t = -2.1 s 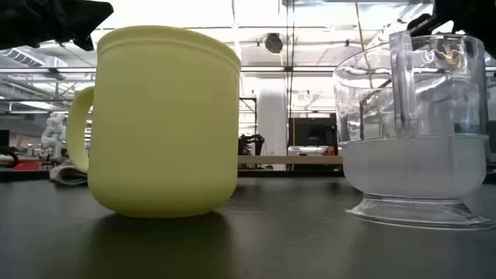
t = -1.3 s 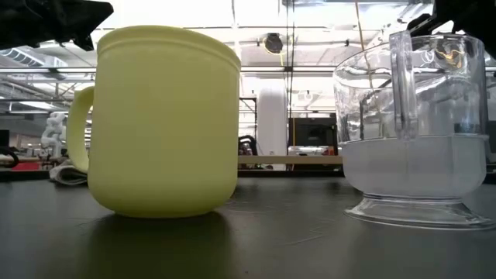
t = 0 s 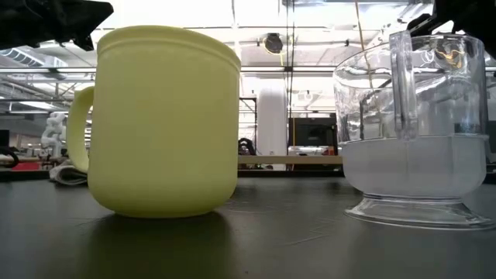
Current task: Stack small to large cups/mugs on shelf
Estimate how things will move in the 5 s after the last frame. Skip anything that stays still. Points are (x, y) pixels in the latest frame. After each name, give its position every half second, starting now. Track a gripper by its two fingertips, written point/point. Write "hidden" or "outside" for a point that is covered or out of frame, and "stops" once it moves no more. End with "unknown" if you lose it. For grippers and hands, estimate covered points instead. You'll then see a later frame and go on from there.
right gripper: (408, 28)/(414, 37) (408, 28)/(414, 37) (408, 28)/(414, 37) (408, 28)/(414, 37) (407, 29)/(412, 42) (406, 32)/(412, 50) (389, 22)/(404, 32) (392, 5)/(403, 2) outside outside outside

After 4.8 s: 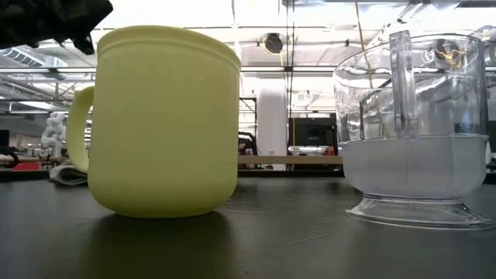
left gripper: (112, 7)/(92, 53) (115, 18)/(97, 70) (132, 36)/(105, 84) (134, 39)/(109, 86) (135, 40)/(110, 87) (135, 40)/(110, 87) (135, 40)/(110, 87) (135, 40)/(110, 87) (134, 41)/(110, 87) (131, 43)/(108, 87) (129, 44)/(107, 88)
right gripper: outside (444, 10)/(458, 4) (456, 18)/(477, 11) (472, 16)/(489, 22) (471, 26)/(491, 38) (466, 35)/(490, 54) (468, 46)/(490, 69) (453, 69)/(487, 81) (438, 76)/(472, 84) (429, 63)/(458, 75) (447, 30)/(471, 40)

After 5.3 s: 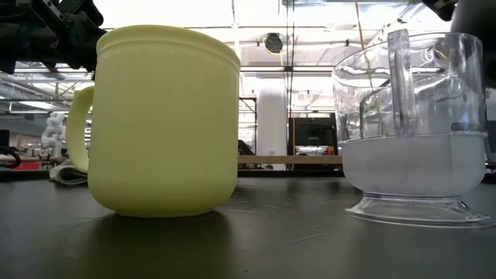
black mug: (491, 37) (483, 37) (445, 32) (390, 15) (335, 33) (286, 44) (248, 56) (232, 77) (231, 99) (231, 114) (230, 120)
left gripper: (129, 44)/(107, 88) (129, 44)/(107, 88) (128, 45)/(107, 88) (126, 47)/(106, 90) (123, 50)/(106, 91) (122, 53)/(105, 93) (126, 48)/(108, 90) stops
right gripper: (477, 0)/(494, 6) (477, 0)/(494, 6) outside outside outside outside (236, 37)/(253, 43) (236, 56)/(251, 60) (236, 82)/(250, 85) (237, 98)/(249, 100) (235, 103)/(247, 106)

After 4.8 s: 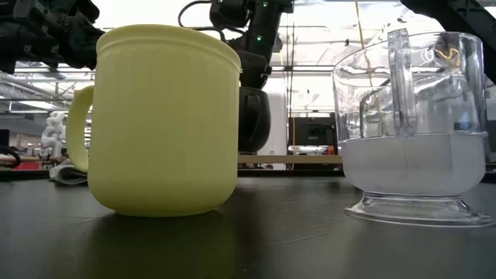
left gripper: (129, 44)/(110, 87) (127, 46)/(110, 88) (127, 47)/(110, 88) (127, 46)/(110, 88) (128, 45)/(110, 87) (134, 34)/(115, 75) (137, 22)/(120, 60) (137, 22)/(120, 61) (135, 23)/(120, 62) (130, 32)/(116, 71) (130, 43)/(115, 79)
right gripper: (236, 102)/(248, 105) (234, 105)/(247, 107) (229, 103)/(248, 107) (230, 90)/(246, 93) (233, 74)/(244, 77) (252, 37)/(257, 42) outside (376, 19)/(385, 18) (386, 23)/(403, 36) (396, 28)/(414, 55) (405, 33)/(415, 64)

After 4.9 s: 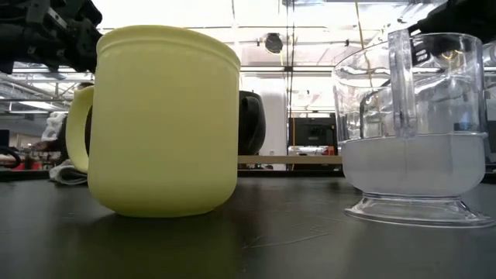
left gripper: (122, 48)/(109, 87) (158, 21)/(139, 48) (197, 20)/(170, 42) (232, 21)/(198, 39) (247, 29)/(214, 45) (253, 51)/(216, 61) (250, 64)/(213, 70) (246, 76)/(210, 79) (242, 88)/(208, 88) (238, 93)/(207, 93) (234, 99)/(206, 98)
right gripper: (405, 33)/(415, 64) (405, 33)/(415, 64) (405, 28)/(415, 58) (405, 24)/(415, 54) (408, 33)/(417, 63) (409, 36)/(419, 66) (410, 39)/(419, 68) (410, 41)/(419, 70) stops

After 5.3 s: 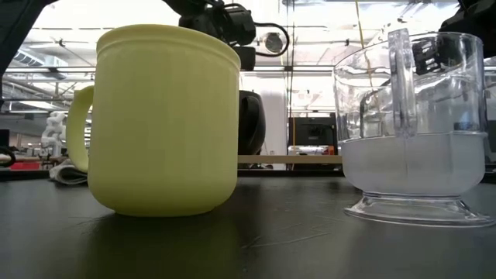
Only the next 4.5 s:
left gripper: (231, 102)/(206, 101) (232, 101)/(211, 100) (232, 99)/(217, 100) (233, 98)/(220, 100) (233, 99)/(219, 101) (235, 95)/(213, 98) (224, 75)/(200, 76) (206, 45)/(185, 42) (187, 15)/(171, 8) (148, 11)/(132, 7)

